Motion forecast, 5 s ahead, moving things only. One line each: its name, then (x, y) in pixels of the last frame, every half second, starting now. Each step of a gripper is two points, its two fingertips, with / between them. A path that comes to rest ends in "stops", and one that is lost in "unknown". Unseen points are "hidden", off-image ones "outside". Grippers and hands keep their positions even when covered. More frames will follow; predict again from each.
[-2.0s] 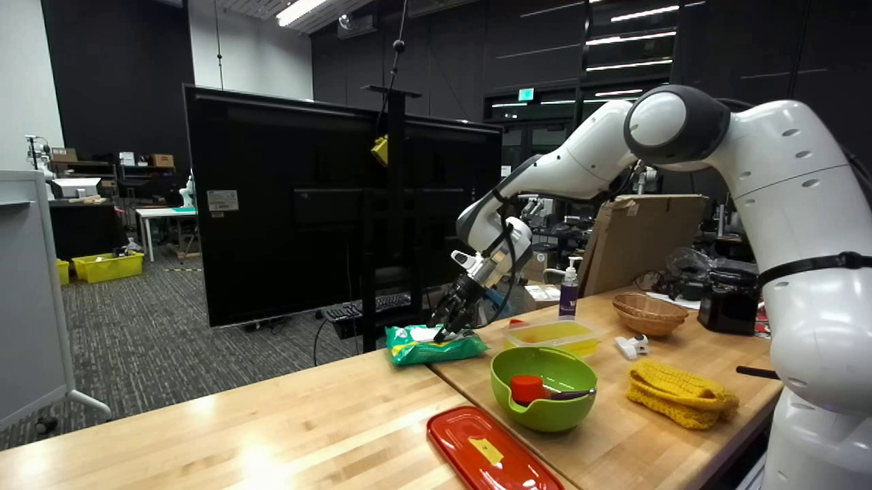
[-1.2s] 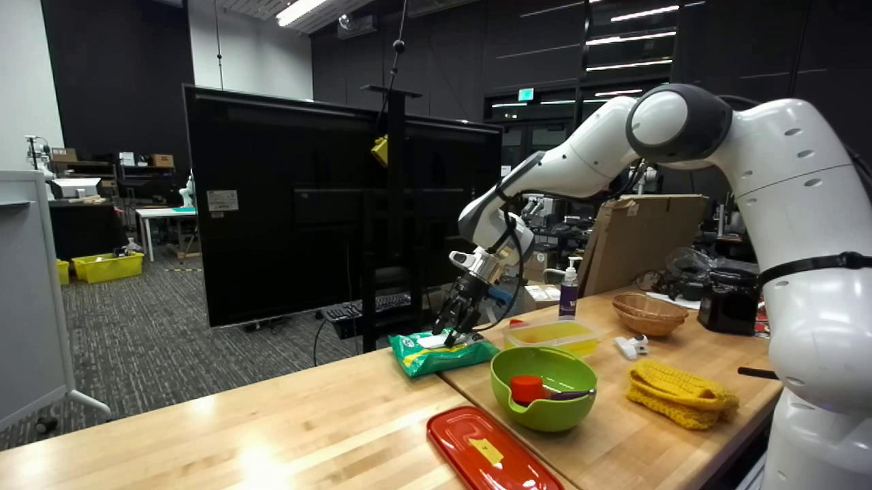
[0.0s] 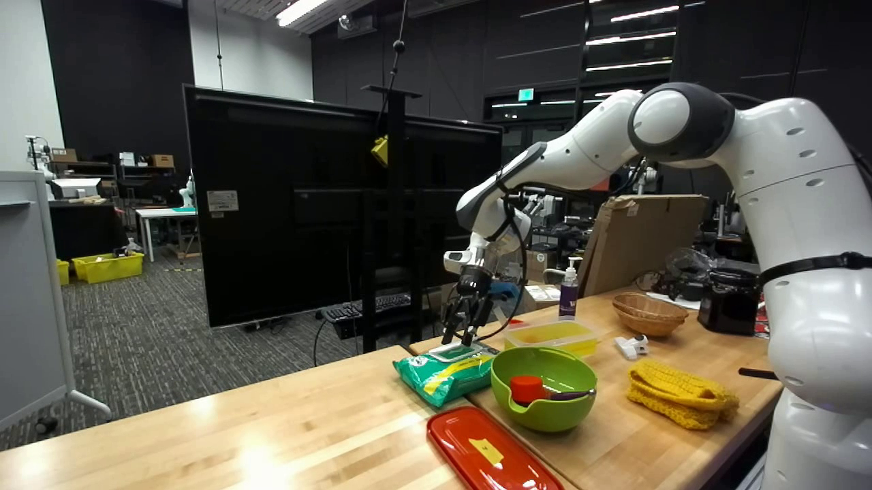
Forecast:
gripper: (447, 344)/(465, 344) (455, 342)/(475, 338) (466, 328)/(486, 318) (463, 315)/(486, 302) (448, 299)/(473, 290) (437, 292)/(458, 291) (443, 301)/(459, 305) (470, 324)/(486, 331) (481, 336)/(499, 347) (477, 335)/(496, 346) (473, 335)/(491, 346)

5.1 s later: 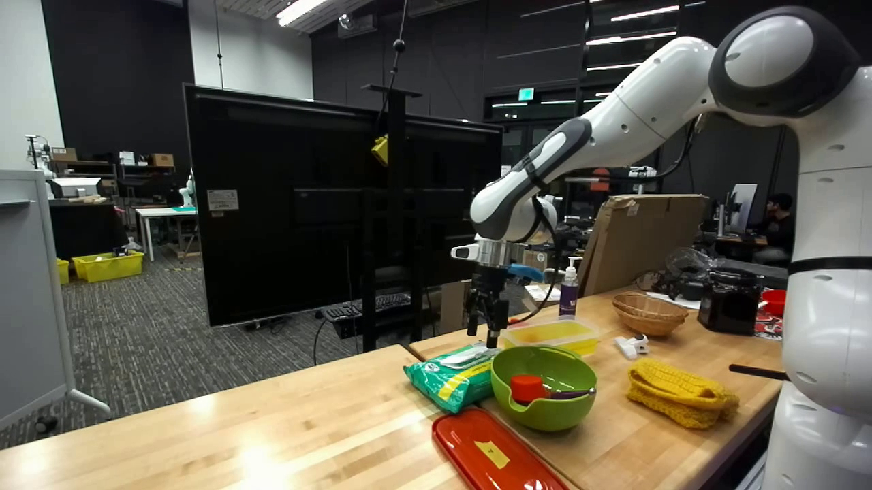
gripper: (472, 335)/(490, 347) (469, 339)/(487, 352) (467, 342)/(485, 354) (464, 343)/(483, 356) (465, 349)/(477, 358) (466, 352)/(468, 353) (465, 351)/(469, 353) (460, 339)/(474, 348) (456, 325)/(476, 335) (451, 327)/(468, 339) (450, 335)/(465, 346)

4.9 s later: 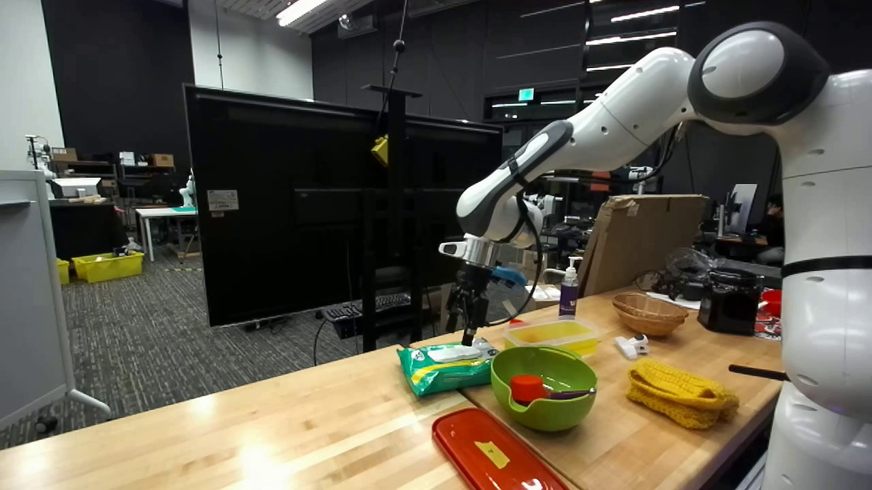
gripper: (450, 332)/(465, 344) (450, 341)/(463, 353) (447, 343)/(461, 357) (446, 349)/(458, 362) (445, 350)/(455, 361) (445, 350)/(456, 359) (446, 349)/(460, 355) (446, 346)/(461, 348) (447, 344)/(463, 342) (447, 337)/(463, 332) (448, 332)/(465, 324)

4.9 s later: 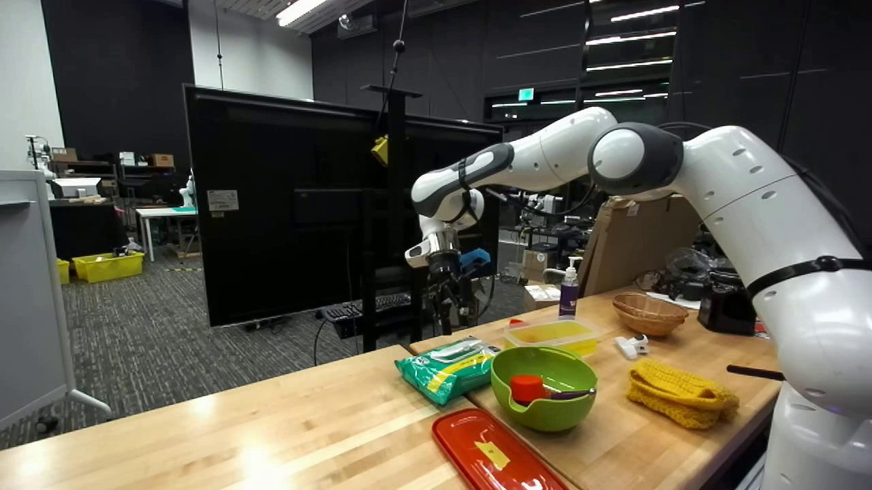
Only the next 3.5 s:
gripper: (449, 333)/(464, 326) (442, 325)/(463, 314) (429, 313)/(449, 307) (432, 297)/(445, 299) (470, 296)/(473, 300) (513, 325)/(514, 331) (550, 345)/(545, 355) (588, 351)/(581, 364)

